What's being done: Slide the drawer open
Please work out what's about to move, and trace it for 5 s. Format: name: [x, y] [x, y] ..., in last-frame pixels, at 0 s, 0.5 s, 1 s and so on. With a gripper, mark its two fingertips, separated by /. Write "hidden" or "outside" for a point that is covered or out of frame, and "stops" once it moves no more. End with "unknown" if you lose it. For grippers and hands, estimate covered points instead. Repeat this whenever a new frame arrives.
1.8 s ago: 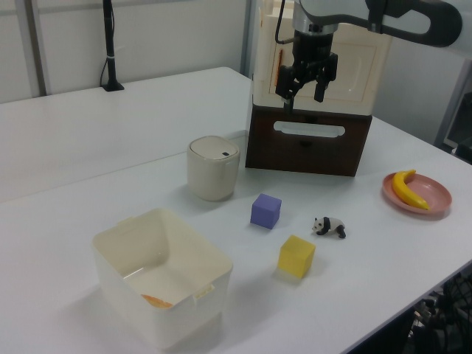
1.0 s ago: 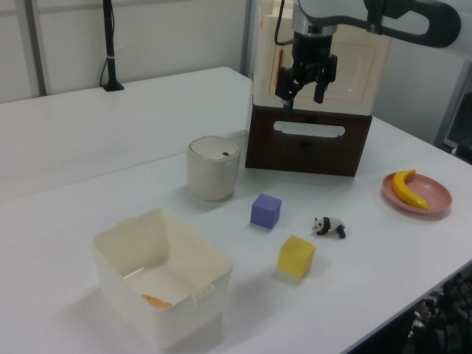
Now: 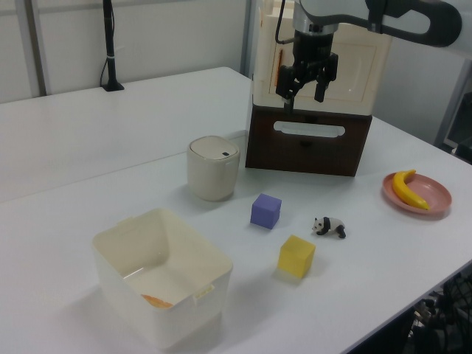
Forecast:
gripper: [318, 101]/[290, 112] [321, 101]/[292, 110] [321, 102]/[292, 111] [321, 103]/[292, 112] [320, 112]/[292, 122] [327, 115]/[302, 131] [341, 122]/[316, 141] [347, 116]/[330, 144] [344, 116]/[338, 146] [340, 129]/[339, 159] [338, 120]/[339, 150]

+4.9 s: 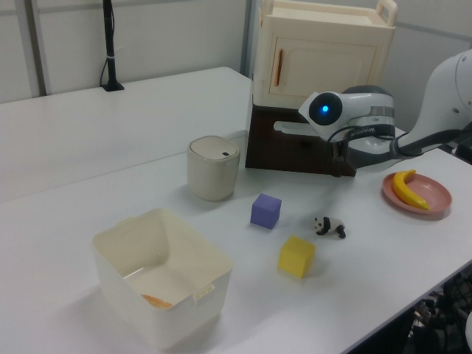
gripper: [338, 120]/[339, 150] [337, 119]/[339, 149] [320, 117]/[321, 146] [317, 121]/[318, 147] [314, 121]/[315, 147] [314, 125]/[315, 144] [314, 128]/[314, 141] [315, 131]/[315, 137] stops

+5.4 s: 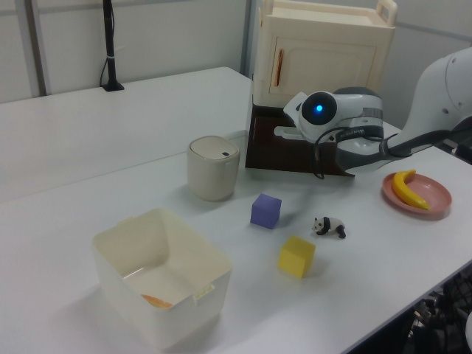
gripper: [315, 136]/[315, 141] [316, 140]/[316, 145] [316, 144]/[317, 149] [317, 148]/[317, 153] [307, 140]/[308, 156] [307, 138]/[308, 158] [312, 133]/[308, 155] [324, 101]/[310, 122] [334, 110]/[310, 123] [330, 117]/[299, 125] [327, 120]/[297, 128]

